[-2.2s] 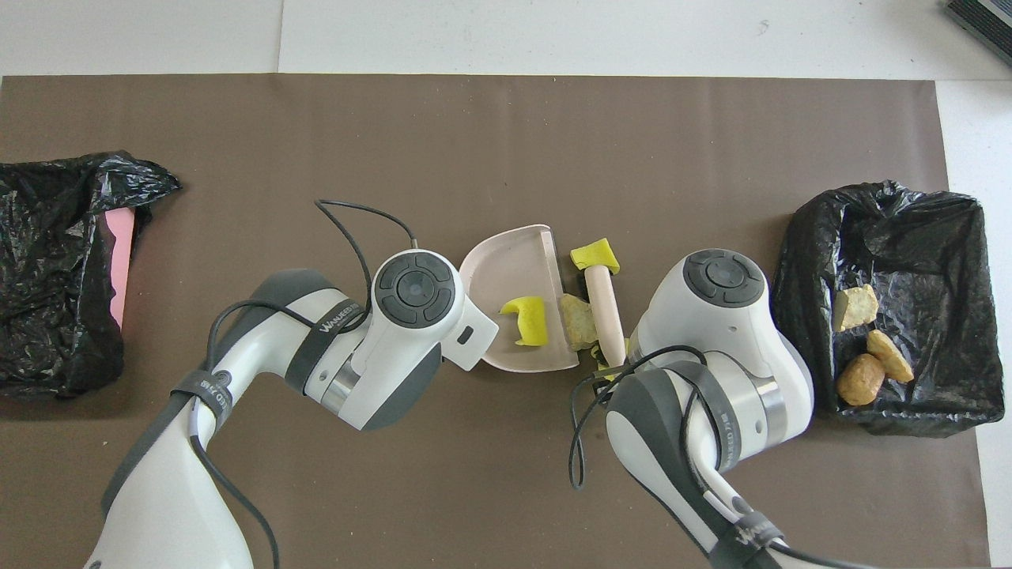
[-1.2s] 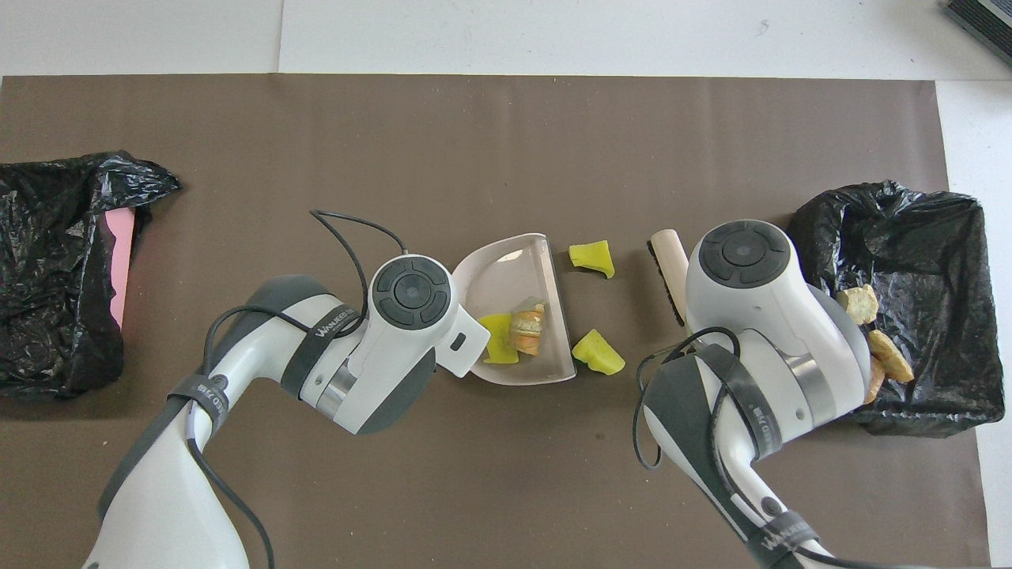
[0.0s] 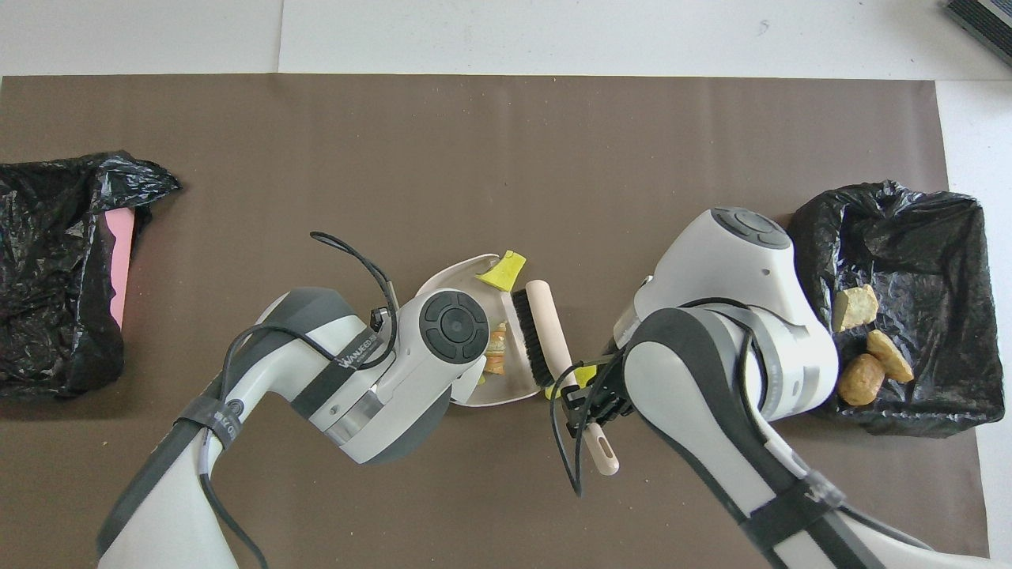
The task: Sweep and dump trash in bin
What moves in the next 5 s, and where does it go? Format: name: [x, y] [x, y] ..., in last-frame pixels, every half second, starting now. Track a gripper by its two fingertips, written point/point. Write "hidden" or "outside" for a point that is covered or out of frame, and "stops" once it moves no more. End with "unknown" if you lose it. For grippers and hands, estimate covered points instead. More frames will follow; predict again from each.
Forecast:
beige dustpan: [468, 332] [467, 332] [464, 345] [463, 364] [466, 371] [466, 371] [465, 371] [463, 371] [455, 366] [449, 361] [450, 359]
beige hand brush: [561, 362] [652, 393] [633, 421] [567, 419] [562, 399] [592, 356] [583, 346] [552, 383] [548, 393] [555, 379] [570, 376]
yellow sponge wedge: [503, 270] [506, 269] [503, 280] [504, 298] [508, 306] [508, 307] [500, 312] [484, 323] stops
yellow sponge chunk: [571, 379] [569, 379] [558, 381] hidden [544, 382] [544, 382] [539, 392] [528, 409] [517, 412] [521, 400] [525, 395]
tan bread piece: [492, 349] [493, 348] [491, 362] hidden hidden hidden hidden hidden hidden [473, 379] [472, 375]
robot's left gripper: [384, 370]/[379, 351] [387, 368]/[381, 349] [380, 380]/[375, 361] [382, 398]/[378, 379] [385, 406]/[381, 386] [385, 405]/[381, 385] [385, 405]/[381, 385] [385, 404]/[381, 384] [376, 396]/[372, 376] [368, 388]/[365, 368] [362, 378]/[360, 358]
robot's right gripper: [584, 426]/[569, 430] [707, 446]/[691, 451] [677, 488]/[661, 492] [566, 492]/[551, 494] [585, 468]/[569, 472] [638, 411]/[623, 418] [620, 382]/[606, 389] [584, 438]/[570, 445] [581, 449]/[567, 455] [587, 435]/[572, 441] [601, 428]/[586, 435]

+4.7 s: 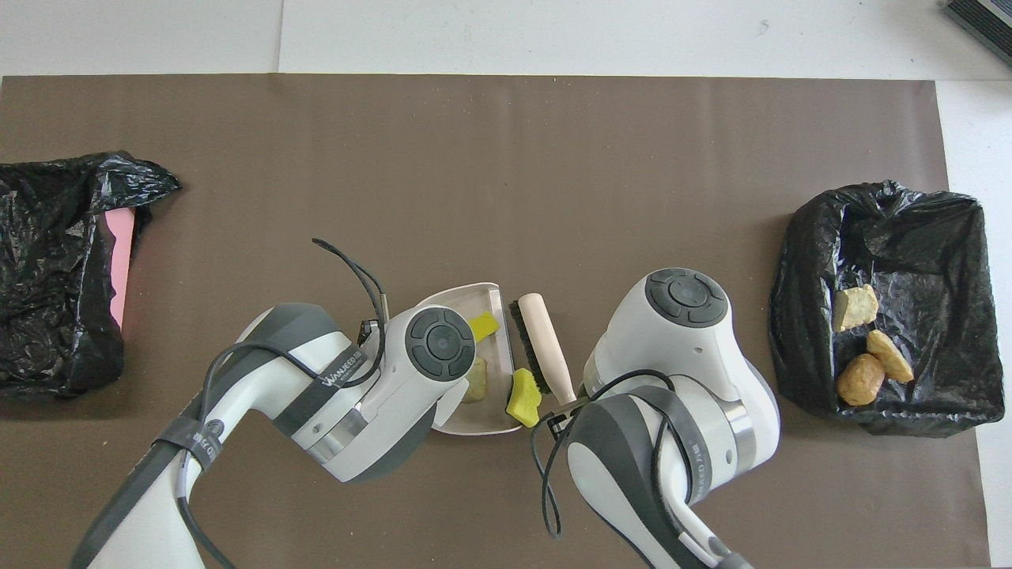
beige dustpan: [449, 360] [451, 357] [452, 379] [446, 379] [416, 343] [347, 301] [168, 264] [0, 266] hidden hidden hidden
beige hand brush: [557, 373] [580, 378] [548, 408] [544, 403] [570, 410] [571, 428] [537, 453] stops
notched yellow sponge piece: hidden hidden hidden hidden hidden [329, 317] [196, 286] hidden hidden hidden hidden
yellow sponge wedge: [479, 329] [478, 326] [478, 346] [470, 345] [437, 308] [368, 266] [186, 224] [0, 215] hidden hidden [0, 232]
yellow sponge chunk: [523, 397] [527, 394] [513, 423] [508, 419] [477, 384] [413, 341] [235, 308] [32, 313] hidden [8, 327] [5, 330]
tan bread piece: [473, 378] [471, 373] [476, 395] [468, 394] [434, 357] [366, 316] [189, 281] [0, 280] hidden [0, 289] hidden
robot's left gripper: [366, 384]/[363, 364] [364, 378]/[362, 358] [371, 404]/[369, 384] [368, 407]/[365, 388] [337, 379]/[335, 359] [281, 337]/[276, 317] [79, 314]/[71, 292] outside outside outside outside
robot's right gripper: [589, 434]/[574, 440] [614, 432]/[599, 438] [577, 472]/[562, 476] [568, 471]/[552, 475] [607, 465]/[590, 469] [578, 505]/[560, 505] [545, 520]/[529, 520] [547, 515]/[512, 515] [596, 394]/[531, 391] [692, 327]/[616, 323] [804, 299]/[718, 294]

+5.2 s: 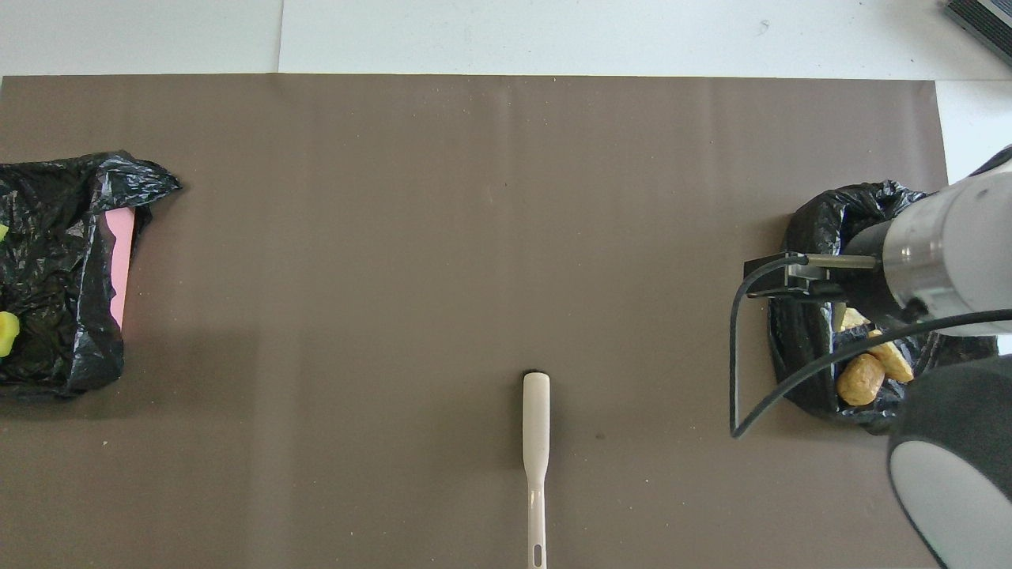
beige dustpan: hidden hidden [35, 221] [151, 246] [299, 248] [434, 227] [509, 211] [525, 233] [529, 239] stops
robot's left gripper: outside outside outside [92, 277]/[71, 264] [263, 274]/[242, 266] [413, 249]/[392, 245] [497, 249]/[478, 247] [528, 288]/[514, 287] [549, 296]/[519, 295] [524, 272]/[461, 271] [336, 220]/[256, 215]
robot's right gripper: [848, 295]/[758, 286] outside/[929, 290] [993, 308]/[901, 306] outside/[938, 307] outside/[940, 293] stops

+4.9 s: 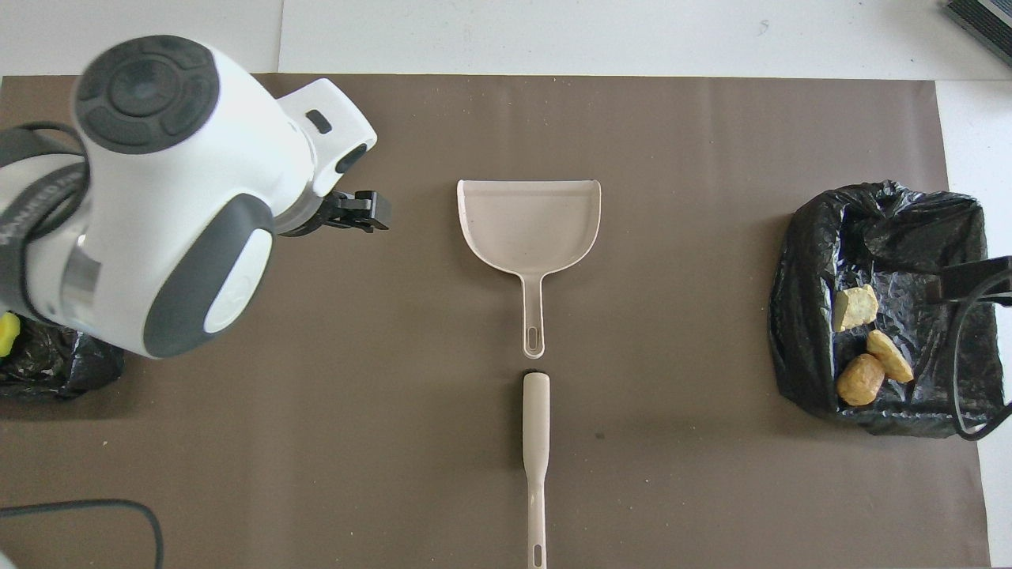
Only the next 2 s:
robot's left gripper: [367, 222]/[290, 217] [153, 252]/[53, 242] [89, 277]/outside stops

